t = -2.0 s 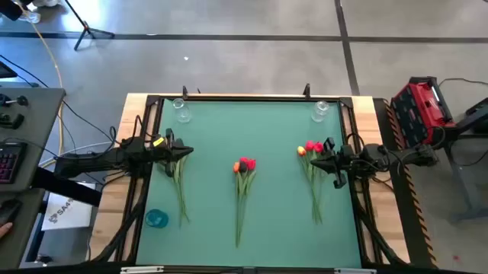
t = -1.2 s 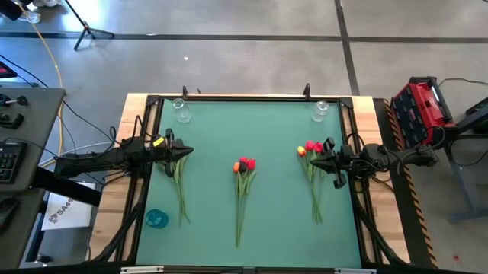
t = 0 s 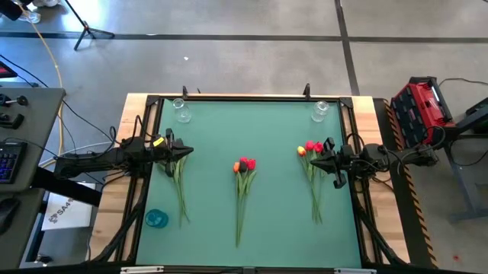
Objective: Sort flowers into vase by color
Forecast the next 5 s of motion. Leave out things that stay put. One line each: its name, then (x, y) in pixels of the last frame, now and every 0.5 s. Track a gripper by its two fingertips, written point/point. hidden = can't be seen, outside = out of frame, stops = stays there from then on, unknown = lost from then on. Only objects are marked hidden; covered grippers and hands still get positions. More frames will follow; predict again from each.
robot's left gripper: (193, 150)/(193, 150) (193, 149)/(193, 149) (193, 145)/(193, 145) (191, 136)/(191, 137) (194, 138)/(196, 141) (193, 134)/(194, 136) (191, 131)/(193, 133) (191, 133)/(193, 135) (195, 140)/(196, 142) stops
robot's right gripper: (310, 163)/(310, 163) (310, 155)/(310, 155) (315, 135)/(315, 135) (310, 139)/(310, 139) (312, 123)/(312, 123) (312, 110)/(312, 110) (311, 147)/(317, 147) (319, 166)/(323, 166) (324, 157)/(327, 156) (323, 160)/(326, 160) (321, 160)/(324, 160)

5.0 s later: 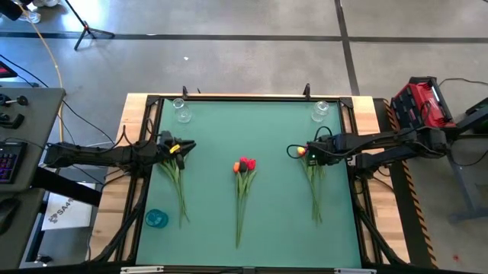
black tulip: (321, 181) (321, 181) (323, 167) (317, 156) (309, 145) (306, 133) (324, 113) (328, 100) (332, 88) (334, 78) (328, 81)
robot's left gripper: (195, 142)/(196, 144) (195, 142)/(196, 144) (195, 143)/(196, 145) (195, 144)/(196, 146) (194, 143)/(196, 145) (196, 140)/(198, 142) (197, 138)/(198, 140) (199, 138)/(200, 141) (200, 132)/(201, 135) (198, 128)/(200, 130) (196, 125)/(197, 127)
robot's right gripper: (321, 160)/(324, 160) (320, 162)/(324, 162) (320, 160)/(320, 159) (317, 135)/(317, 135) (299, 134)/(299, 134) (304, 123)/(304, 123) (325, 100)/(325, 100) (331, 74)/(331, 74) (341, 62)/(341, 62) (336, 65)/(336, 65) (329, 79)/(336, 79)

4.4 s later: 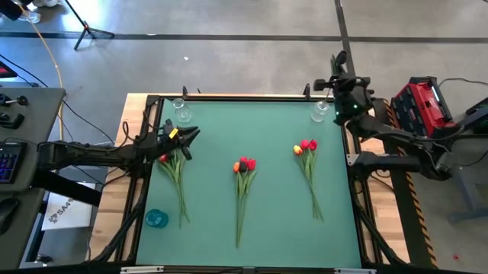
black tulip: (335, 78) (329, 80) (323, 83) (319, 85) stops
robot's left gripper: (198, 128)/(200, 130) (196, 125)/(197, 127) (197, 129)/(199, 131) (199, 132)/(200, 134) (202, 138)/(203, 140) (204, 141)/(206, 144) (208, 145)/(209, 151) (211, 138)/(214, 144) (213, 145)/(215, 150) (215, 149)/(217, 154) (216, 152)/(218, 157)
robot's right gripper: (336, 63)/(336, 63) (330, 78)/(336, 78) (330, 77)/(340, 77) (310, 102)/(317, 99) (291, 128)/(297, 125) (279, 141)/(284, 137) (276, 140)/(282, 136) (274, 150)/(280, 147) (273, 153)/(277, 151) (273, 160)/(277, 158) (251, 170)/(254, 168)

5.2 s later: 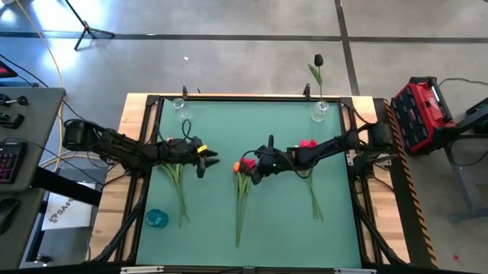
robot's left gripper: (219, 156)/(220, 162) (226, 161)/(227, 168) stops
robot's right gripper: (244, 173)/(248, 170) (242, 179)/(244, 178) (242, 177)/(243, 177) (241, 177)/(243, 176) (241, 177)/(242, 176) (241, 176)/(242, 176) (239, 178)/(241, 177) (238, 177)/(238, 177) (236, 180)/(240, 178) stops

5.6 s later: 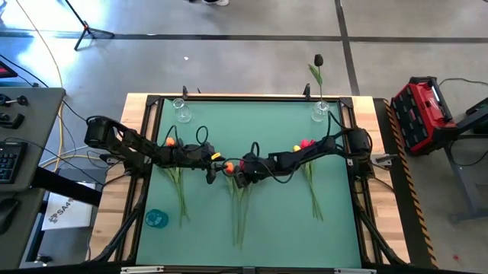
black tulip: (239, 201) (246, 198) (243, 187) (244, 187) (246, 189) (246, 189) (245, 189) (244, 188) (242, 186) (242, 184) (244, 179)
red tulip: (241, 196) (249, 194) (245, 185) (247, 186) (252, 190) (252, 190) (252, 190) (252, 190) (252, 190) (253, 190) (260, 186)
red tulip: (247, 196) (253, 197) (256, 198) (256, 198) (256, 198) (256, 198) (256, 198) (256, 198) (256, 198) (258, 197) (265, 192)
robot's left gripper: (226, 161)/(227, 167) (226, 161)/(227, 167) (225, 161)/(227, 167) (225, 161)/(226, 168) (223, 158)/(225, 164) (218, 145)/(221, 151) (212, 144)/(216, 149) (211, 143)/(214, 149) (208, 145)/(211, 151) (207, 143)/(211, 148) (208, 142)/(212, 147)
robot's right gripper: (236, 180)/(239, 179) (238, 176)/(238, 176) (232, 169)/(232, 169) (248, 150)/(248, 150) (242, 164)/(242, 164) (235, 162)/(235, 162) (231, 166)/(235, 162) (233, 166)/(235, 164) (237, 160)/(238, 159) (231, 163)/(236, 159) (231, 164)/(233, 163)

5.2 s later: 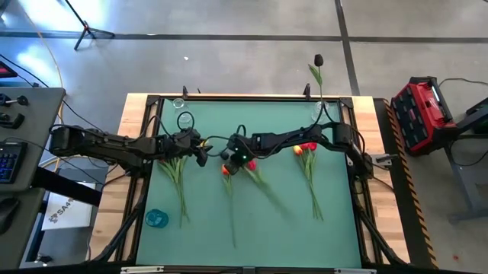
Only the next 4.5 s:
black tulip: (246, 177) (234, 158) (256, 124) (283, 116) (313, 100) (329, 84) (332, 76) (331, 79) stops
red tulip: (262, 185) (267, 176) stops
red tulip: (268, 190) (279, 179) stops
robot's right gripper: (230, 162)/(230, 162) (218, 142)/(218, 142) (248, 107)/(248, 107) (286, 105)/(286, 105) (319, 89)/(319, 89) (334, 66)/(334, 66) (332, 62)/(332, 62) (329, 66)/(329, 66) (324, 86)/(330, 85) (318, 104)/(325, 102)

